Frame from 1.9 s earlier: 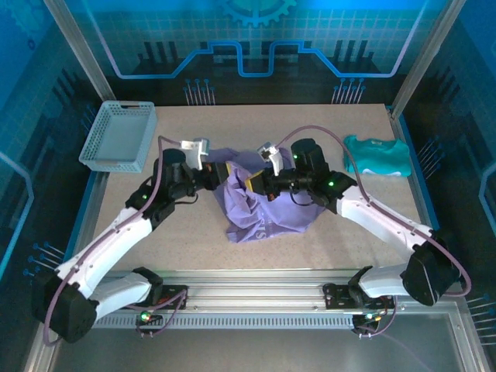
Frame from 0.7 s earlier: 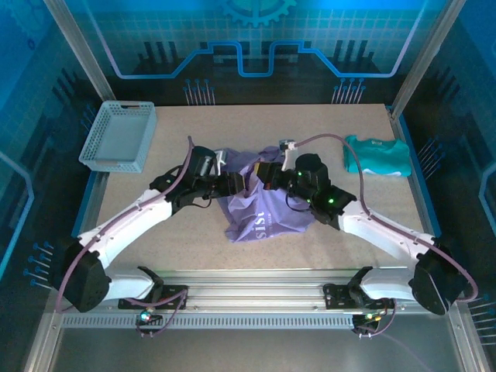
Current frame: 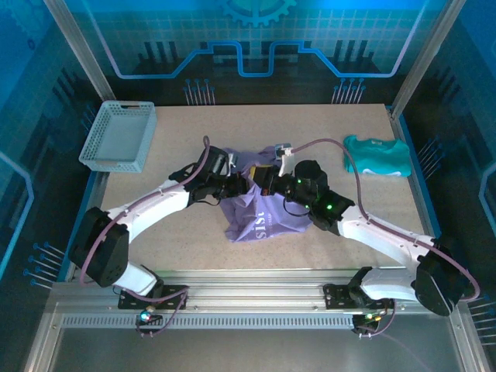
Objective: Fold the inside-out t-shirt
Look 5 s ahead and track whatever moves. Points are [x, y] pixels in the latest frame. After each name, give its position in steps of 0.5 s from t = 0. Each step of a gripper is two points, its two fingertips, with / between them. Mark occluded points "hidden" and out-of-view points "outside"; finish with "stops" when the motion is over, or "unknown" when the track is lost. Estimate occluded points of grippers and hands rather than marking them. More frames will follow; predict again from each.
robot's left gripper: [244, 188]/[245, 187] [248, 176]/[248, 176] [251, 185]/[251, 185] [249, 190]/[249, 190] [249, 189]/[249, 189] [249, 189]/[249, 189] [249, 187]/[249, 187] [249, 187]/[249, 187] [239, 180]/[244, 186] [244, 195]/[253, 204] [237, 190]/[250, 201]
robot's right gripper: [253, 168]/[253, 168] [281, 167]/[281, 167] [276, 170]/[276, 170] [280, 178]/[287, 172] [256, 200]/[259, 190] [254, 199]/[254, 197] [257, 196]/[257, 195] [256, 197]/[256, 196] [255, 193]/[255, 193] [254, 180]/[254, 180] [249, 186]/[249, 186]

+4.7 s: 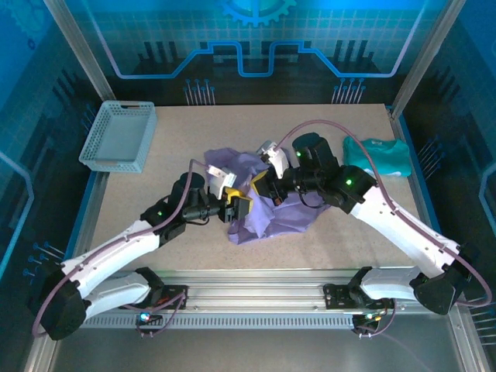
robot's left gripper: [242, 195]/[252, 202] [242, 189]/[251, 197] [246, 198]/[246, 199] [246, 200]/[246, 200] [243, 206]/[249, 212] [234, 195]/[244, 198] [245, 190]/[253, 188] [250, 189]/[250, 189] [242, 171]/[242, 171] [251, 219]/[251, 219] [249, 229]/[254, 232]
robot's right gripper: [253, 184]/[253, 184] [247, 188]/[247, 188] [272, 181]/[284, 178] [265, 185]/[266, 184] [280, 171]/[280, 171] [280, 173]/[280, 173] [278, 175]/[278, 175] [282, 174]/[282, 174] [304, 161]/[304, 161] [301, 190]/[301, 190] [308, 217]/[309, 217]

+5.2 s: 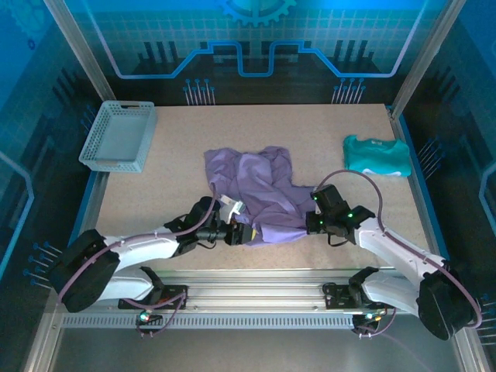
robot's left gripper: [248, 229]/[255, 232] [257, 226]/[265, 227] [261, 222]/[261, 222] [247, 185]/[247, 185] [252, 227]/[252, 227] [248, 228]/[254, 233] [254, 226]/[264, 228] [255, 228]/[265, 228] [262, 226]/[268, 226] [264, 211]/[264, 211] [191, 160]/[191, 160]
robot's right gripper: [310, 221]/[311, 221] [309, 224]/[315, 224] [308, 216]/[309, 216] [304, 181]/[304, 181] [306, 206]/[306, 206] [310, 218]/[310, 218] [310, 217]/[310, 217] [310, 217]/[310, 217] [310, 217]/[310, 217] [307, 209]/[307, 209] [280, 179]/[292, 177]

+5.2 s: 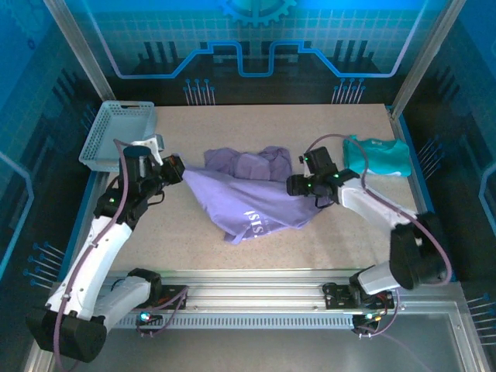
purple t-shirt: [253, 194] [253, 194] [249, 170] [252, 180] [255, 189] [256, 195] stops
robot's left gripper: [180, 161]/[181, 161] [183, 163]/[183, 163] [167, 119]/[167, 118] [139, 90]/[139, 90] [165, 162]/[165, 162] [169, 168]/[169, 167] stops
robot's right gripper: [291, 186]/[307, 185] [310, 185]/[324, 183] [344, 132]/[344, 132] [348, 139]/[348, 139] [313, 222]/[324, 225] [299, 211]/[314, 210] [296, 195]/[308, 195] [292, 195]/[300, 194] [300, 197]/[308, 197] [301, 203]/[309, 203] [300, 202]/[303, 202]

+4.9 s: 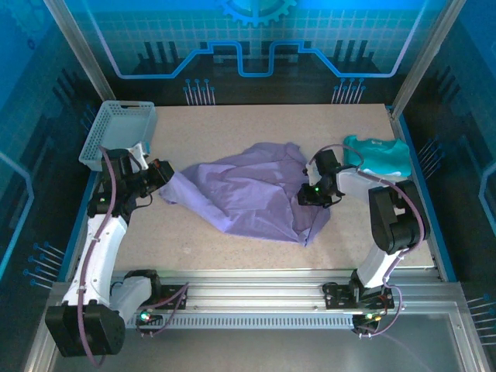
purple t-shirt: [256, 195] [255, 192] [250, 183] [238, 180] [241, 187] [241, 187] [241, 186] [242, 184] [243, 182] [239, 173] [217, 134]
robot's left gripper: [172, 167]/[172, 167] [172, 168]/[172, 168] [147, 126]/[147, 126] [138, 124]/[138, 124] [148, 138]/[148, 138] [151, 138]/[151, 138] [151, 137]/[151, 137] [146, 127]/[146, 127] [61, 84]/[62, 84] [131, 64]/[131, 64] [73, 25]/[73, 25]
robot's right gripper: [300, 202]/[304, 202] [304, 195]/[304, 195] [320, 151]/[321, 151] [303, 161]/[303, 161] [295, 171]/[300, 172] [298, 183]/[304, 184] [300, 182]/[300, 182] [321, 146]/[321, 146] [406, 124]/[406, 124] [355, 100]/[355, 100] [393, 80]/[393, 80]

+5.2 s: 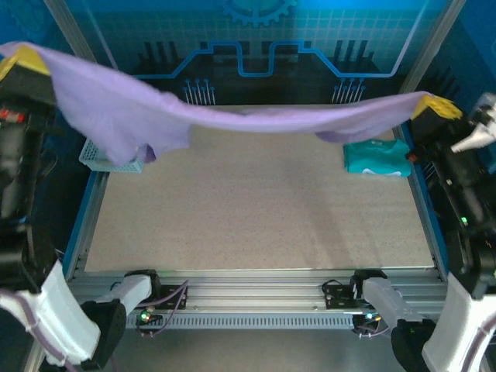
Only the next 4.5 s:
purple t-shirt: [208, 119] [221, 148] [235, 178] [236, 191] stops
robot's left gripper: [28, 44]/[28, 44] [58, 12]/[59, 12] [159, 61]/[160, 60] [170, 92]/[181, 83] [211, 160]/[222, 152] [266, 213]/[279, 218] [290, 235]/[296, 246] [292, 233]/[292, 233] stops
robot's right gripper: [424, 96]/[425, 96] [418, 86]/[419, 86] [335, 87]/[335, 87] [313, 112]/[322, 112] [317, 209]/[330, 209] [326, 226]/[337, 228] [327, 224]/[327, 224] [313, 186]/[319, 186] [314, 216]/[331, 215] [318, 213]/[329, 212]

